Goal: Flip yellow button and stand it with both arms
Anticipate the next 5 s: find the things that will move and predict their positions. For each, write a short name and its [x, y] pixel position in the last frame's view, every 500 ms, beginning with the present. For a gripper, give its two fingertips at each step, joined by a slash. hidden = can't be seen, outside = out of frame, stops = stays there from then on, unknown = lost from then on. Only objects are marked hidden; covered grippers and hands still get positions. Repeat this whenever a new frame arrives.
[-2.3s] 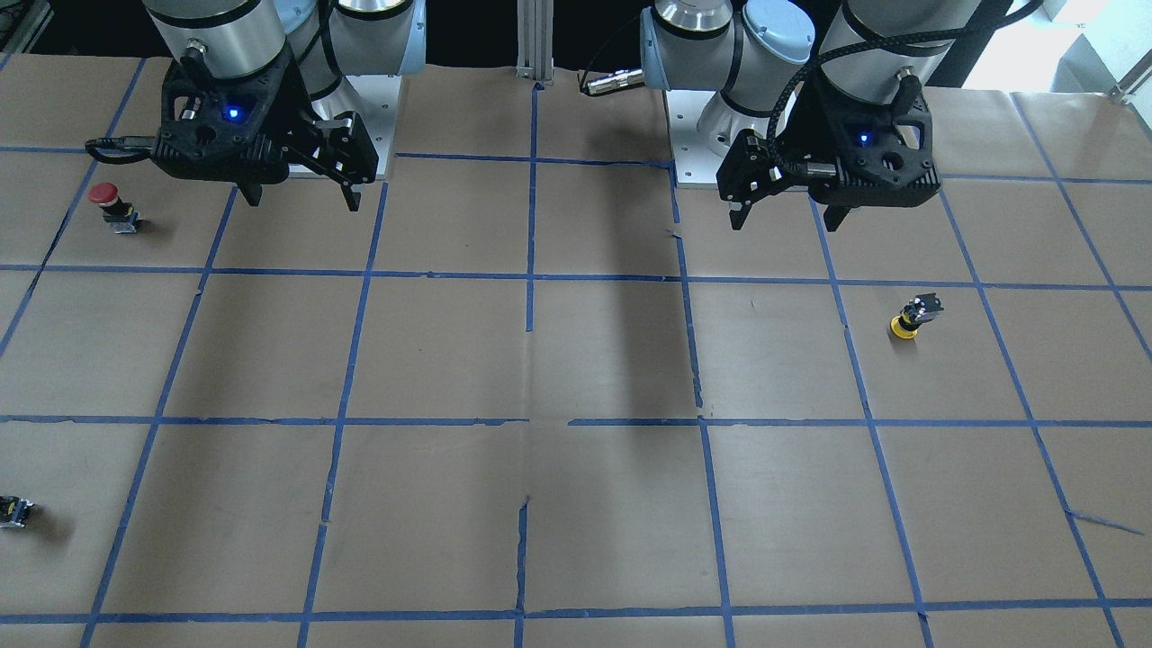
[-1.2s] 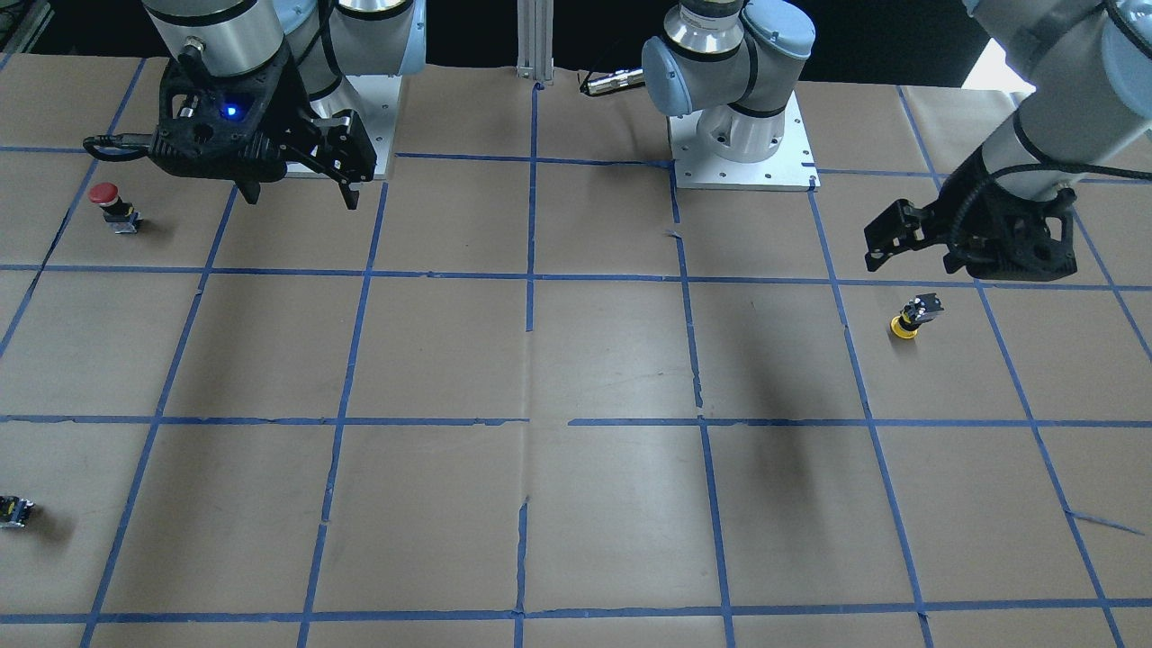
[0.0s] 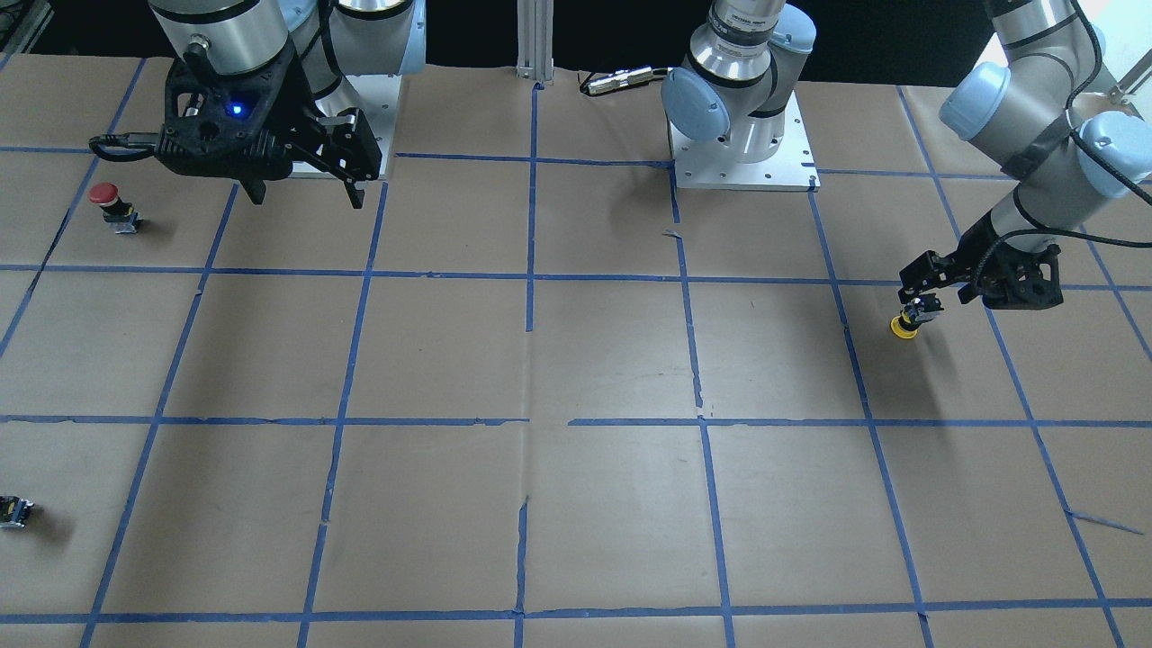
yellow push button: [916, 317] [916, 317] [916, 317] [905, 316] [871, 308] [768, 275] [666, 243] [574, 208] [525, 178] [513, 164] [508, 159]
robot's left gripper: [957, 299]/[902, 299] [948, 312]/[898, 313] [944, 313]/[900, 314] [932, 315]/[909, 315] [898, 310]/[875, 306] [795, 282]/[777, 270] [689, 257]/[676, 238] [585, 220]/[578, 195] [537, 194]/[537, 168] [528, 183]/[533, 156] [514, 175]/[520, 148]
robot's right gripper: [355, 202]/[265, 198] [356, 201]/[266, 198] [357, 201]/[267, 198] [357, 202]/[267, 198] [357, 202]/[267, 198] [352, 202]/[262, 198] [307, 193]/[215, 184] [354, 153]/[276, 154] [379, 140]/[329, 121] [434, 152]/[411, 112] [450, 170]/[436, 119]

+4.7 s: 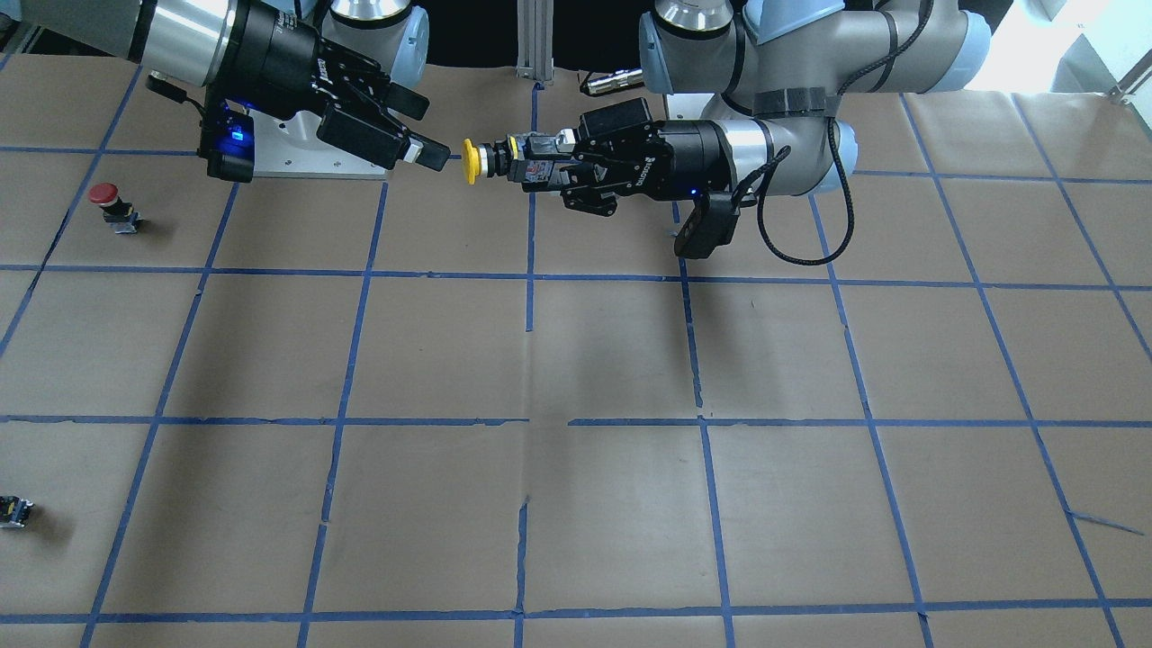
yellow push button: [509, 160] [507, 159] [506, 158] [506, 158] [499, 161] [466, 172] [432, 184] [327, 213] [217, 244] [107, 275] [56, 298]
robot's left gripper: [521, 179]/[527, 152] [514, 176]/[520, 149] [514, 178]/[520, 151] [514, 177]/[520, 150] [514, 177]/[520, 150] [516, 183]/[525, 142] [537, 195]/[546, 139] [595, 227]/[574, 183] [683, 275]/[636, 254] [794, 280]/[722, 271] [827, 263]/[742, 261]
robot's right gripper: [444, 157]/[425, 111] [454, 176]/[440, 125] [469, 175]/[453, 128] [485, 167]/[470, 131] [486, 162]/[478, 141] [483, 162]/[474, 142] [430, 182]/[421, 161] [316, 213]/[307, 187] [204, 220]/[198, 190] [95, 270]/[94, 238] [27, 313]/[31, 284]

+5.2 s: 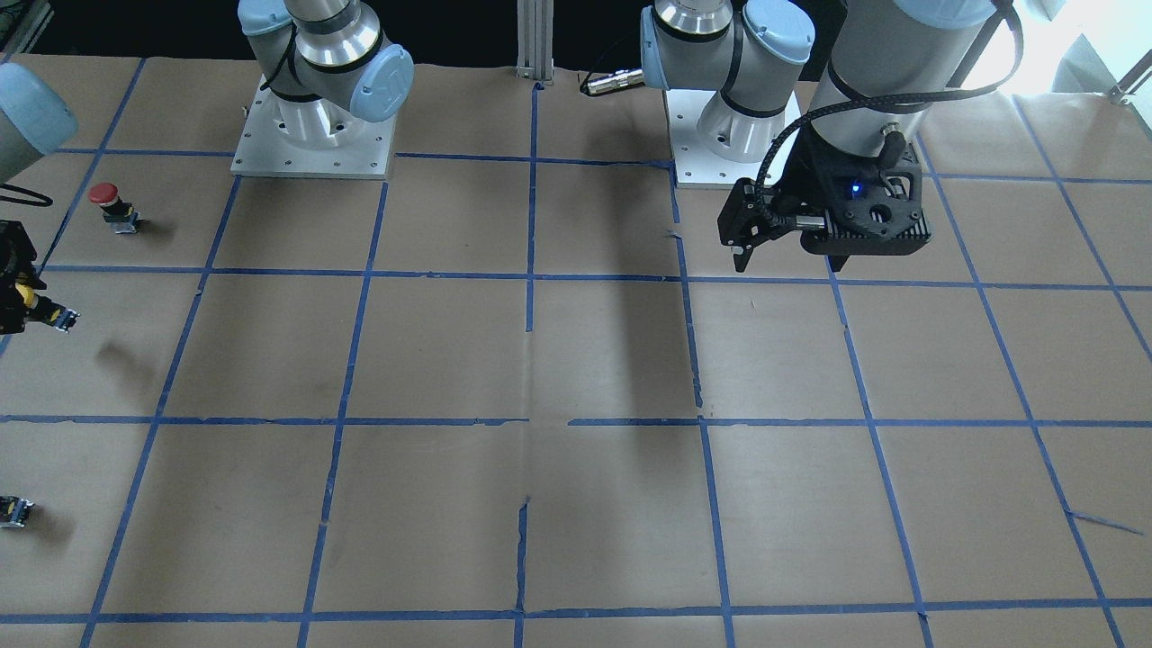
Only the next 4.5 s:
yellow push button: [45, 308] [58, 321] [68, 331] stops
robot's right gripper: [33, 316]/[38, 289] [43, 329]/[48, 302] [51, 343]/[57, 311] [25, 355]/[37, 293] [6, 345]/[5, 273] [90, 325]/[66, 255] [210, 303]/[164, 242] [299, 244]/[223, 200] [346, 218]/[258, 201] [350, 202]/[257, 196]

